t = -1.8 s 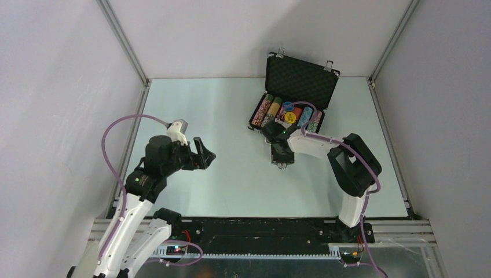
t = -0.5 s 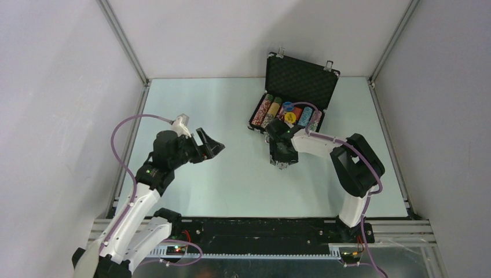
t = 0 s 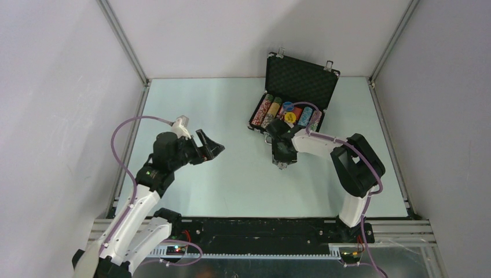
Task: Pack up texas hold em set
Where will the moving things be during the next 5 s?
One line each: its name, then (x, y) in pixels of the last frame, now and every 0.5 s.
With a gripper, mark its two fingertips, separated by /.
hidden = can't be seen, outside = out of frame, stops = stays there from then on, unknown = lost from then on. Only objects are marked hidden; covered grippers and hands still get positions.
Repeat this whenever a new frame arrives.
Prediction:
small stack of poker chips: (282, 165) (282, 166) (280, 164) (277, 155) (280, 141) (294, 132) (305, 132) (310, 135) stops
robot's left gripper: (208, 151)/(223, 146) (211, 154)/(225, 149) (217, 153)/(229, 147) (224, 153)/(235, 146) (228, 154)/(238, 146) stops
robot's right gripper: (277, 163)/(287, 163) (278, 164)/(286, 164) (277, 162)/(284, 162) (272, 153)/(280, 152) (276, 142)/(284, 141) (291, 129)/(299, 129) (304, 129)/(312, 129) (306, 131)/(316, 133) (304, 132)/(315, 134) (308, 133)/(313, 134) (313, 133)/(315, 133)

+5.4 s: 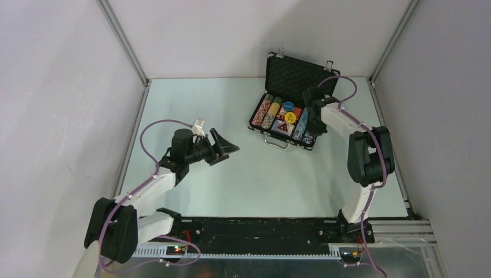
robot's left gripper: (229, 155)/(238, 148) (222, 145)/(233, 141) (205, 150)/(221, 149) (197, 150)/(214, 150) stops
robot's right gripper: (316, 135)/(316, 135) (322, 123)/(322, 123) (309, 124)/(309, 124) (305, 139)/(305, 139) (308, 142)/(308, 142) (309, 136)/(309, 136) (306, 133)/(306, 133) (306, 128)/(306, 128) (303, 136)/(303, 136) (305, 138)/(305, 138) (306, 139)/(307, 138)

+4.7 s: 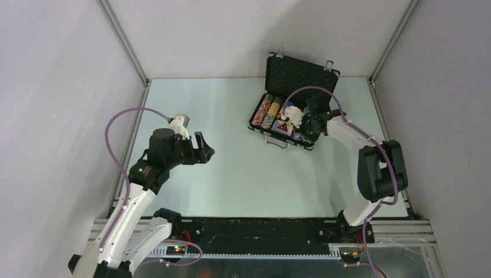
black poker case: (294, 101) (294, 101) (294, 101) (294, 101) (294, 101) (294, 101) (294, 101) (294, 102) (292, 106) (288, 115) (286, 119)
robot's right gripper: (306, 138)/(306, 138) (306, 141)/(307, 137) (304, 139)/(307, 133) (305, 122)/(310, 116) (304, 93)/(323, 85) (299, 59)/(322, 57) (328, 47)/(348, 57) (323, 49)/(337, 61) (316, 57)/(327, 70) (304, 88)/(315, 100) (291, 107)/(305, 114)

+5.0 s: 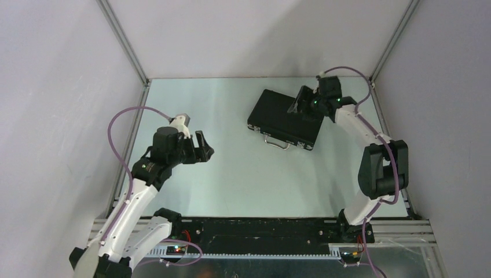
robot's left gripper: (195, 152)/(213, 150) (217, 141)/(234, 138) (234, 121)/(250, 118) (248, 121)/(249, 121) (255, 127)/(255, 127) (255, 127)/(255, 127) (255, 137)/(255, 137) (253, 141)/(253, 141) (256, 129)/(256, 129) (256, 130)/(256, 130) (254, 134)/(254, 134)
robot's right gripper: (290, 111)/(304, 117) (299, 122)/(305, 125) (283, 116)/(284, 117) (273, 115)/(274, 116) stops

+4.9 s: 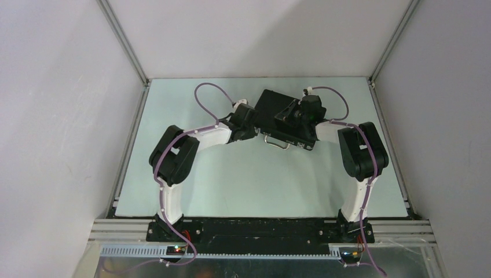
robot's left gripper: (253, 134)/(253, 134) (256, 134)/(256, 134) (269, 141)/(269, 141) (297, 130)/(297, 130) (300, 148)/(300, 148) (294, 156)/(294, 156) (299, 145)/(299, 145) (299, 140)/(299, 140) (300, 144)/(300, 144) stops
robot's right gripper: (277, 116)/(277, 116) (277, 116)/(277, 116) (292, 120)/(292, 120) (302, 121)/(302, 121) stops

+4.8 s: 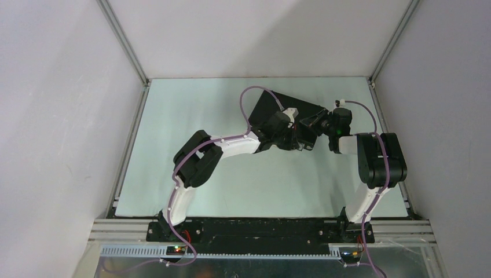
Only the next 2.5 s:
robot's left gripper: (299, 147)/(299, 147) (295, 155)/(295, 155) (279, 156)/(279, 156) (237, 139)/(247, 140) (188, 152)/(211, 151) (176, 160)/(200, 157)
robot's right gripper: (302, 120)/(302, 120) (302, 120)/(302, 120) (302, 120)/(302, 120) (300, 116)/(301, 116) (314, 133)/(328, 139) (331, 153)/(348, 163)

